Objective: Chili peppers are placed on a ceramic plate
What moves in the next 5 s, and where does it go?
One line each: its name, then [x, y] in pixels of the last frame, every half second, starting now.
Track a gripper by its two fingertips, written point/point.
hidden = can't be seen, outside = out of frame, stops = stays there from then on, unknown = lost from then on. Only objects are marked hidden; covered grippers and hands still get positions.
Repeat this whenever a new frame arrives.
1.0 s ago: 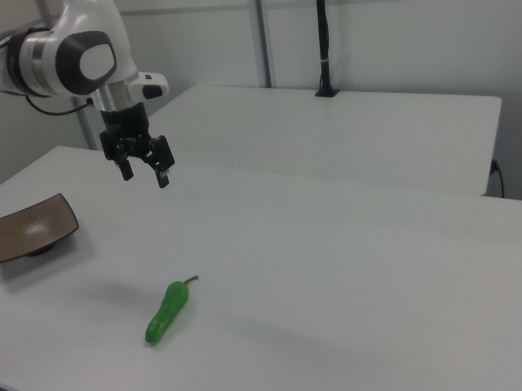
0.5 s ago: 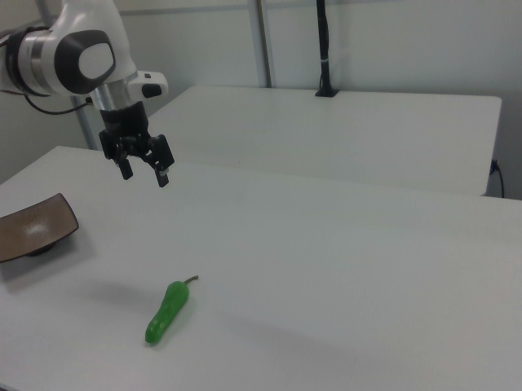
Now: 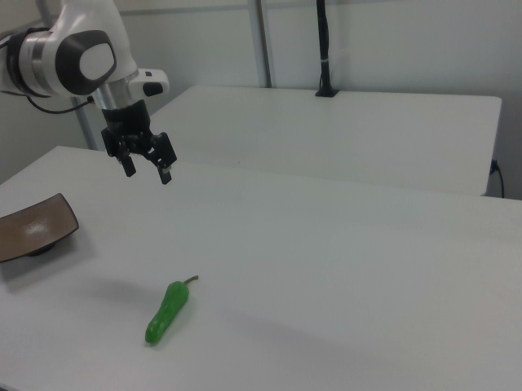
green chili pepper: [168, 311] [168, 311] [168, 311] [168, 311] [168, 311] [168, 311] [168, 311] [168, 311] [167, 292] [166, 274] [147, 232]
gripper: [167, 182]/[134, 175] [166, 197]/[133, 190] [161, 227]/[128, 220] [165, 259]/[132, 252] [176, 274]/[142, 269] [183, 290]/[149, 284] [187, 303]/[153, 296] [182, 317]/[159, 312] [178, 315]/[165, 312] [180, 284]/[167, 282] [160, 241]/[149, 236]

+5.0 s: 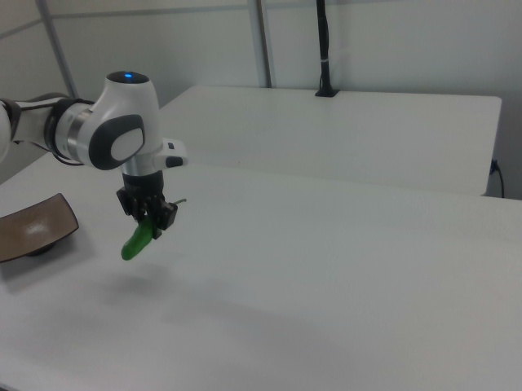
green chili pepper: [146, 231] [108, 211] [74, 202] [53, 204] [47, 218] [43, 227] stops
gripper: [160, 239]/[148, 234] [121, 216]/[110, 211] [78, 203]/[68, 197] [55, 202]/[46, 195] [47, 215]/[32, 204] [53, 205]/[28, 188] [73, 202]/[48, 190] [93, 213]/[62, 212] [120, 219]/[88, 223] [142, 209]/[111, 210] [153, 199]/[120, 194]

